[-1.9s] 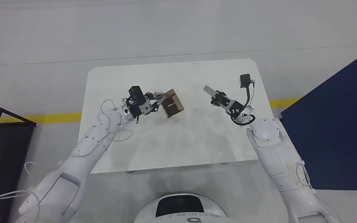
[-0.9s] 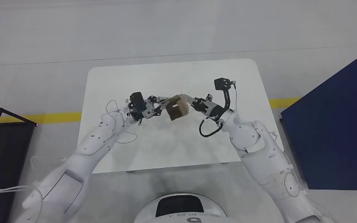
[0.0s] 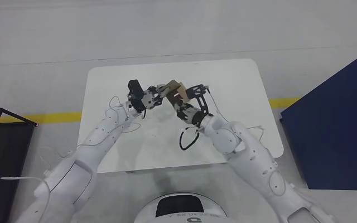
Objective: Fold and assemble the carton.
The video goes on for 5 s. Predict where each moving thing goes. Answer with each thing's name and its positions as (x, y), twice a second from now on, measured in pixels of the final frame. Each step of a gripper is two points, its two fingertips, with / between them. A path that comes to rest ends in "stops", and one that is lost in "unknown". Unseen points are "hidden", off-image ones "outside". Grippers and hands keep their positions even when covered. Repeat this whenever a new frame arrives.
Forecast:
brown cardboard carton: (177, 94) (177, 92) (173, 91) (174, 95) (175, 101) (176, 106) (176, 111) stops
left gripper: (170, 88)/(167, 86) (172, 90)/(170, 88) (170, 88)/(167, 86) (168, 89)/(166, 87) (170, 95)/(168, 93) (172, 100)/(170, 98) (173, 105)/(172, 104) stops
right gripper: (173, 99)/(175, 98) (185, 94)/(187, 93) (187, 94)/(189, 93) (176, 103)/(178, 101) (178, 106)/(180, 105) (179, 109)/(181, 108) (181, 112)/(183, 111) (178, 114)/(180, 113) stops

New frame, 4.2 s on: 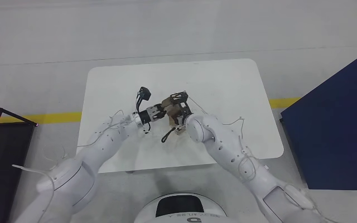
brown cardboard carton: (174, 113) (174, 112) (175, 111) (175, 111) (175, 111) (176, 110) (175, 110) (175, 110) (175, 109) (176, 106) (177, 102)
left gripper: (172, 108)/(171, 106) (172, 106)/(171, 105) (172, 105)/(171, 103) (172, 105)/(170, 103) (172, 104)/(171, 103) (173, 104)/(172, 102) (173, 104)/(171, 102) (172, 105)/(171, 103) (172, 104)/(170, 103) (172, 101)/(170, 100) (172, 97)/(170, 95)
right gripper: (176, 113)/(178, 111) (176, 112)/(178, 111) (176, 112)/(178, 111) (176, 112)/(178, 111) (176, 112)/(178, 110) (177, 111)/(179, 110) (177, 111)/(179, 110) (177, 111)/(179, 110) (176, 111)/(178, 110) (183, 106)/(186, 104) (195, 98)/(200, 97)

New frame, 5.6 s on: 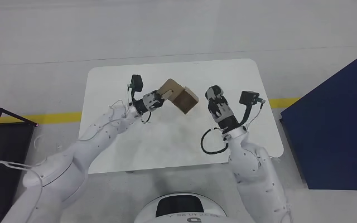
brown cardboard carton: (179, 96) (182, 95) (178, 96) (178, 96) (178, 93) (177, 91) (175, 94) (175, 101) (173, 105) (173, 110) (173, 115)
left gripper: (173, 91)/(171, 89) (168, 92)/(166, 89) (165, 96)/(162, 93) (163, 95)/(161, 92) (164, 95)/(162, 92) (167, 96)/(164, 94) (169, 100)/(167, 98) (170, 105)/(168, 102) (170, 111)/(168, 108) stops
right gripper: (209, 90)/(217, 88) (205, 88)/(213, 86) (197, 86)/(218, 88) (181, 96)/(209, 93) (182, 95)/(203, 92) (185, 93)/(200, 91) (185, 97)/(197, 94) (180, 106)/(191, 101) (179, 109)/(189, 105) (179, 110)/(187, 106) (178, 112)/(186, 108)

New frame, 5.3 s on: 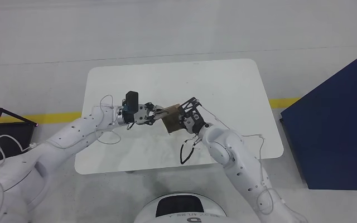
brown cardboard carton: (173, 118) (171, 108) (176, 106) (177, 105) (175, 103) (173, 102) (170, 99) (174, 100) (177, 102) (179, 104) (175, 104)
left gripper: (168, 113)/(167, 110) (163, 103)/(162, 100) (167, 99)/(165, 97) (171, 100)/(169, 98) (171, 100)/(168, 98) (168, 99)/(166, 97) (163, 93)/(160, 91) (169, 94)/(167, 92) (172, 97)/(170, 96) (174, 99)/(172, 98) (171, 100)/(170, 99)
right gripper: (178, 113)/(185, 109) (173, 113)/(183, 113) (168, 121)/(196, 108) (171, 116)/(197, 103) (177, 107)/(186, 100) (177, 106)/(184, 101) (178, 106)/(182, 107) (182, 109)/(178, 114) (183, 110)/(178, 116) (177, 109)/(174, 117) (176, 110)/(170, 120)

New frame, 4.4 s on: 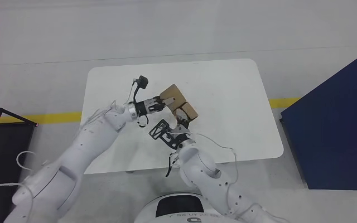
brown cardboard carton: (180, 104) (175, 104) (175, 104) (174, 104) (174, 104) (175, 104) (175, 103) (176, 103) (176, 106) (173, 111) (171, 111)
left gripper: (175, 99)/(173, 98) (172, 100)/(170, 99) (170, 99)/(168, 99) (171, 99)/(169, 99) (170, 99)/(169, 98) (170, 99)/(169, 98) (170, 99)/(169, 98) (171, 100)/(169, 99) (170, 102)/(168, 101) (168, 105)/(166, 104) (167, 104)/(165, 103)
right gripper: (178, 109)/(175, 117) (176, 110)/(170, 120) (177, 110)/(171, 120) (177, 113)/(170, 121) (176, 114)/(169, 122) (175, 115)/(168, 124) (174, 114)/(170, 121) (174, 114)/(172, 119) (173, 116)/(176, 117) (173, 123)/(191, 110) (172, 124)/(196, 107)

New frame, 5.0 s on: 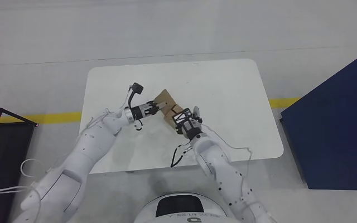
brown cardboard carton: (171, 110) (171, 110) (174, 112) (176, 113) (172, 116) (171, 118) (171, 119) (170, 119) (167, 119) stops
left gripper: (167, 104)/(165, 103) (169, 106)/(159, 96) (176, 111)/(165, 92) (180, 114)/(170, 91) (181, 122)/(172, 101) (181, 123)/(171, 104) (180, 122)/(171, 104) (180, 121)/(172, 104) (177, 119)/(168, 101) (172, 114)/(160, 96) (176, 113)/(160, 95)
right gripper: (172, 124)/(196, 107) (179, 124)/(196, 112) (180, 117)/(188, 112) (181, 117)/(187, 114) (181, 113)/(183, 115) (179, 114)/(181, 116) (182, 111)/(184, 114) (179, 114)/(181, 116) (176, 116)/(178, 118) (176, 114)/(178, 116) (181, 111)/(183, 114)

